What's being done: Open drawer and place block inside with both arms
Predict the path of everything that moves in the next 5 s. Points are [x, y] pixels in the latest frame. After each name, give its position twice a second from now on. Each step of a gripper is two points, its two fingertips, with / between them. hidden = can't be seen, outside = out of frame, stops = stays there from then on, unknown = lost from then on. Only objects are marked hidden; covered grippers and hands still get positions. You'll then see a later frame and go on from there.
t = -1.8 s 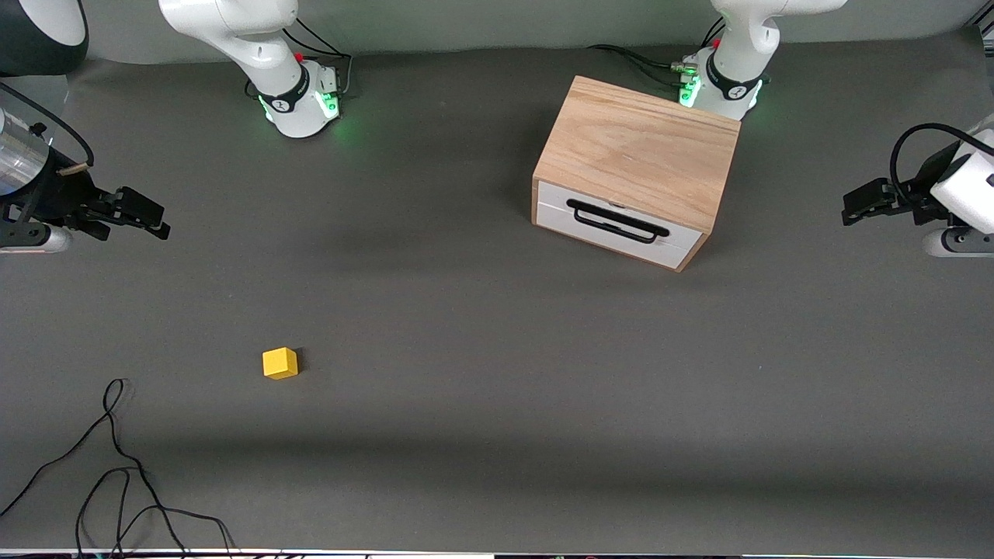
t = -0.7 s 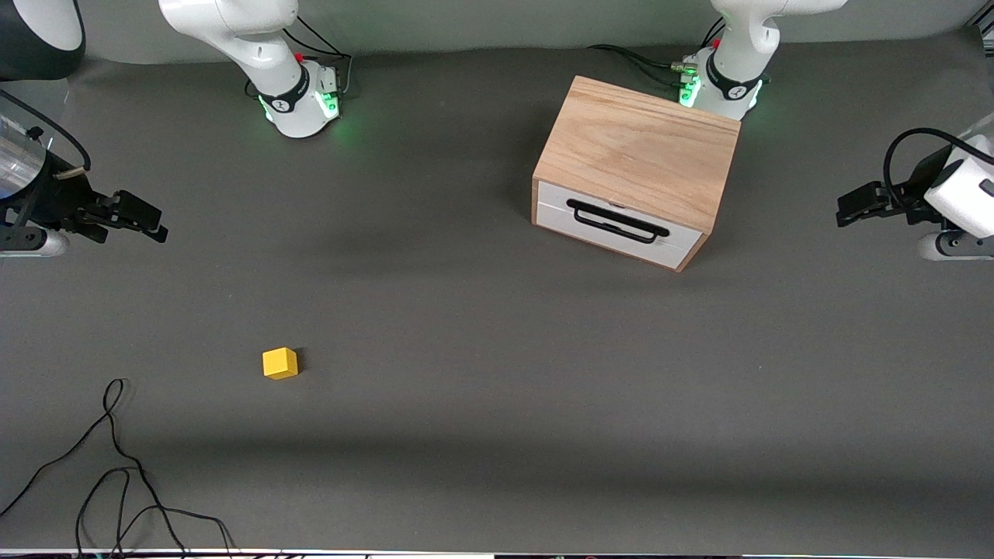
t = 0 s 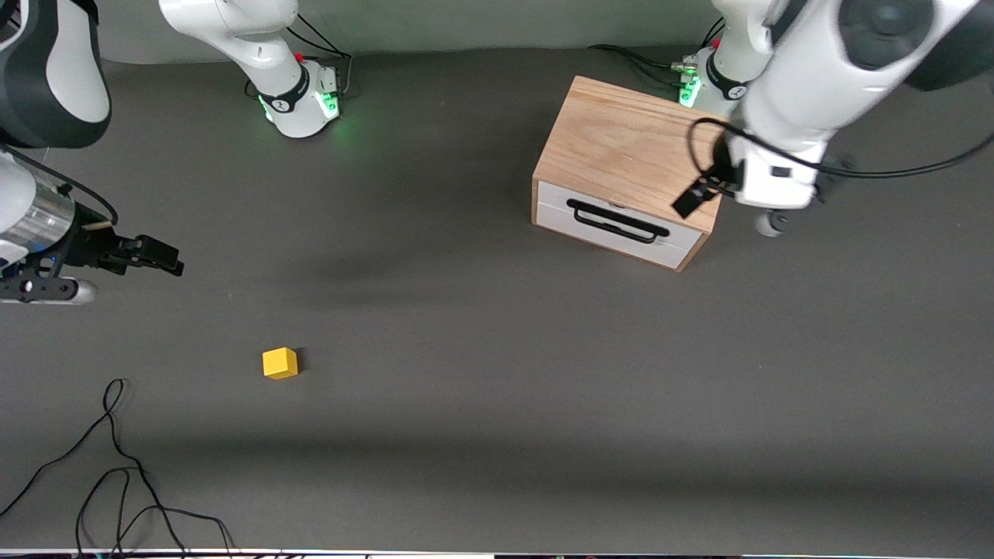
white-fronted drawer with black handle: [627, 202] [627, 202] [627, 202] [627, 202] [627, 202] [627, 202] [627, 204] [624, 208] [620, 223] [614, 239] [610, 249]
robot's left gripper: [683, 210]/[728, 173] [611, 191]/[640, 144] [616, 221]/[636, 172] [611, 267]/[624, 220] [607, 267]/[619, 223] [605, 264]/[617, 222] [604, 271]/[616, 229] [600, 284]/[612, 242] [593, 309]/[606, 266] [589, 323]/[602, 280] [587, 358]/[599, 314]
robot's right gripper: [127, 269]/[179, 271] [135, 281]/[186, 282] [138, 284]/[190, 284] [139, 286]/[191, 286] [134, 289]/[187, 288] [135, 289]/[187, 289] [140, 298]/[192, 298] [182, 336]/[229, 336] [204, 355]/[251, 353] [247, 364]/[290, 361] [251, 366]/[292, 361]

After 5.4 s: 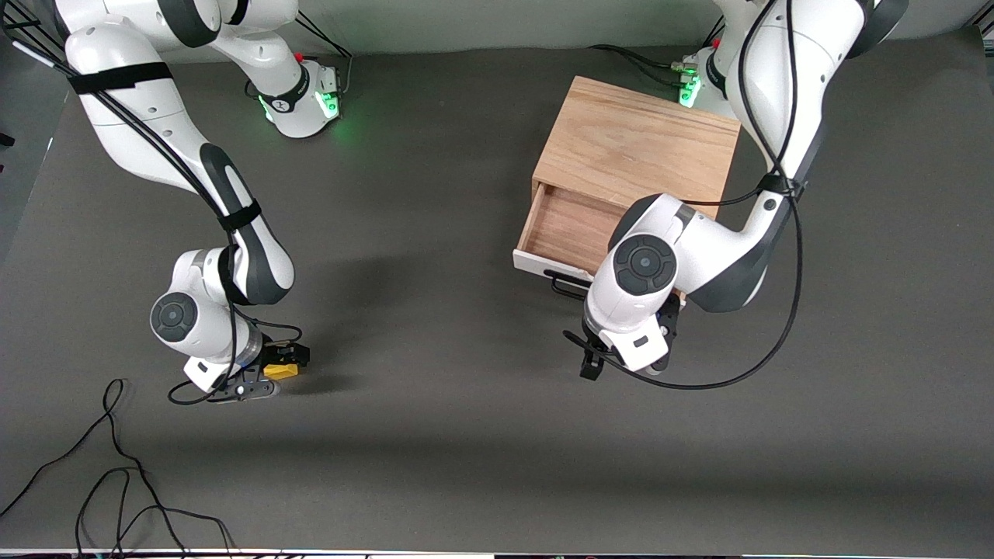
yellow block: [280, 363] [280, 363] [274, 364] [275, 354] [343, 314] [424, 289] [505, 263] [571, 243] stops
robot's left gripper: [588, 367]/[600, 322] [643, 370]/[666, 321] [761, 304]/[803, 262] [830, 247]/[889, 225] [852, 225]/[918, 220] [848, 231]/[913, 227] stops
robot's right gripper: [262, 367]/[302, 362] [265, 368]/[302, 363] [269, 370]/[293, 367] [252, 363]/[279, 361] [361, 299]/[391, 305] [508, 244]/[538, 251] [559, 237]/[585, 245] [560, 238]/[584, 247] [557, 238]/[587, 249] [555, 233]/[600, 247] [477, 247]/[530, 263]

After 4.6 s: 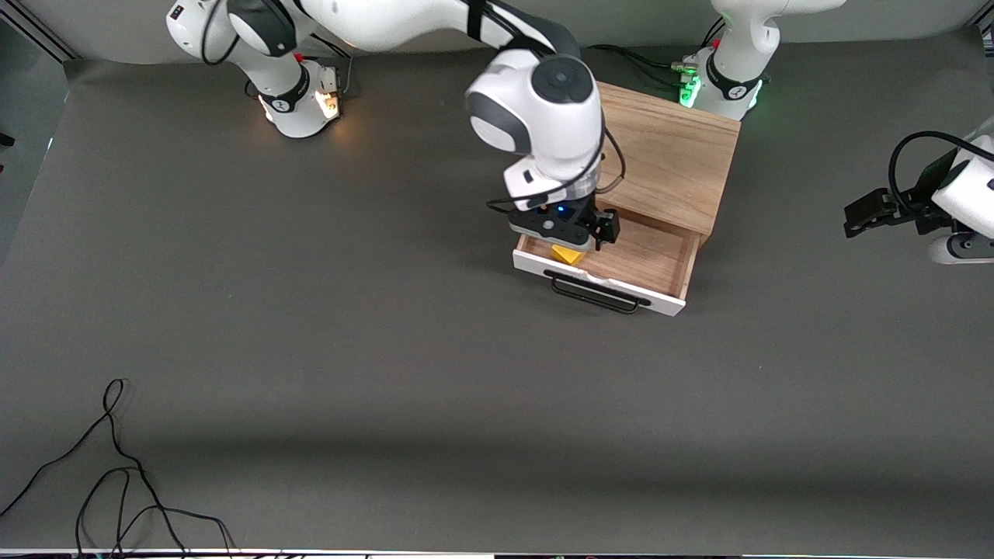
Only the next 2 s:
robot's right gripper: [549, 232]/[596, 247] [425, 263]/[480, 279] [237, 313]/[289, 330] [131, 307]/[187, 317] [136, 307]/[192, 312]

